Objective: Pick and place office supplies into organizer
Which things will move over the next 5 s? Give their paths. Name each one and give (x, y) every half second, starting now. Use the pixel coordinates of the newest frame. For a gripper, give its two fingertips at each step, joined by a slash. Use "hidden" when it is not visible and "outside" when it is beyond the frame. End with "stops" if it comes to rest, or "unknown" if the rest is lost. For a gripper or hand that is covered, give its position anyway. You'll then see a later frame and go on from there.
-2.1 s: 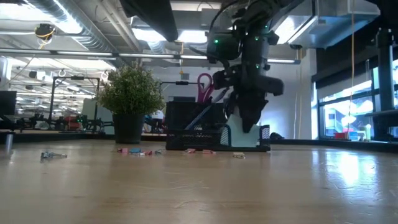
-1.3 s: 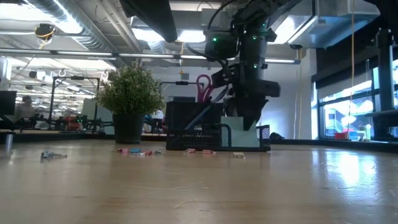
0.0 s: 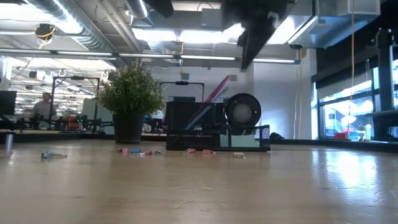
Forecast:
robot's left gripper: (171, 17)/(171, 17) (174, 24)/(174, 24) (168, 14)/(168, 14) (157, 45)/(157, 45) (159, 73)/(156, 68) (166, 114)/(163, 113) (163, 144)/(161, 146) (160, 154)/(158, 158) (160, 156)/(157, 158) (161, 147)/(159, 149) (198, 87)/(198, 85)
robot's right gripper: (247, 65)/(244, 70) (258, 38)/(254, 47) (268, 44)/(265, 55) (275, 33)/(270, 44) (288, 15)/(282, 30) (288, 17)/(282, 31) (289, 23)/(283, 37) stops

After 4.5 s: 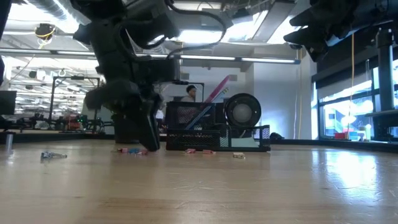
robot's left gripper: (161, 147)/(159, 149) (198, 87)/(198, 85) (198, 99)/(199, 99) (193, 122)/(194, 123) (192, 124)/(194, 126) (195, 119)/(196, 120) (165, 119)/(156, 122) (133, 134)/(128, 135) (144, 133)/(143, 129) (163, 125)/(166, 114) (156, 126)/(164, 116)

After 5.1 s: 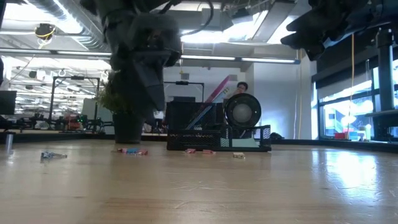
pink binder clip: (142, 152) (142, 152) (144, 152) (147, 152) (148, 152) (148, 152) (148, 152) (149, 153) (151, 153) (148, 154) (143, 155)
robot's left gripper: (154, 119)/(163, 111) (140, 137)/(152, 135) (140, 152)/(153, 151) (123, 152)/(134, 154) (140, 143)/(151, 142) (145, 142)/(157, 141) (150, 141)/(161, 140) (149, 152)/(161, 152) (145, 157)/(156, 158) (143, 158)/(147, 160) (142, 158)/(142, 159)
robot's right gripper: (285, 30)/(281, 41) (279, 35)/(277, 45) stops

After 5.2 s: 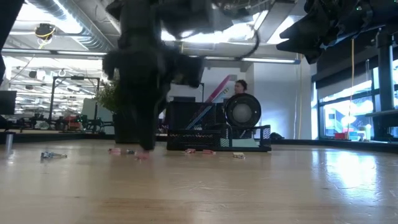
pink binder clip: (142, 156) (142, 156) (142, 156) (142, 156) (142, 156) (141, 156) (139, 156) (137, 156) (138, 155) (141, 154) (152, 148)
robot's left gripper: (152, 149)/(149, 150) (167, 132)/(172, 129) (128, 134)/(144, 132) (141, 139)/(160, 137) (137, 149)/(156, 149) (128, 164)/(147, 167) (132, 165)/(144, 166) (132, 165)/(143, 166) (134, 165)/(140, 166) (139, 156)/(144, 157) (156, 147)/(160, 147)
robot's right gripper: (279, 37)/(276, 47) (279, 39)/(277, 48) (282, 45)/(279, 54) (282, 47)/(279, 55) (284, 51)/(281, 59) stops

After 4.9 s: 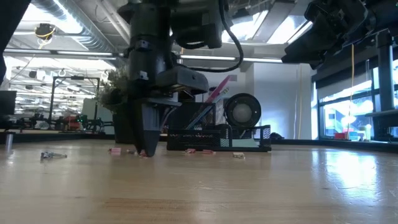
pink binder clip: (143, 154) (190, 127) (199, 128) (200, 135) (201, 141) (201, 141) (201, 141) (201, 141) hidden hidden hidden
robot's left gripper: (146, 152)/(151, 152) (198, 119)/(201, 118) (197, 117)/(201, 117) (196, 118)/(201, 118) (199, 107)/(205, 105) (193, 114)/(204, 112) (191, 124)/(203, 123) (189, 134)/(200, 135) (186, 152)/(198, 154) (187, 157)/(196, 159) (189, 157)/(194, 158)

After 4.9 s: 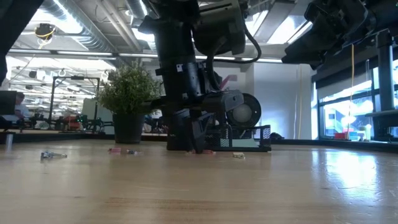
black mesh desk organizer: (215, 129) (215, 129) (215, 129) (215, 129) (215, 129) (215, 129) (215, 129) (214, 129) (209, 129) stops
pink binder clip: hidden (201, 141) (201, 141) (201, 141) (201, 141) (201, 141) (201, 141) (200, 141) (193, 141) stops
pink binder clip: (192, 151) (199, 140) (202, 130) (202, 123) (202, 115) (200, 122) (199, 131) (200, 140) (194, 140) stops
robot's left gripper: (189, 157)/(195, 158) (199, 135)/(205, 135) (202, 132)/(207, 132) (207, 120)/(212, 121) (204, 110)/(208, 110) (198, 119)/(202, 121) (196, 124)/(202, 125) (195, 128)/(204, 128) (195, 122)/(204, 123) (191, 115)/(198, 116) (206, 98)/(215, 96)

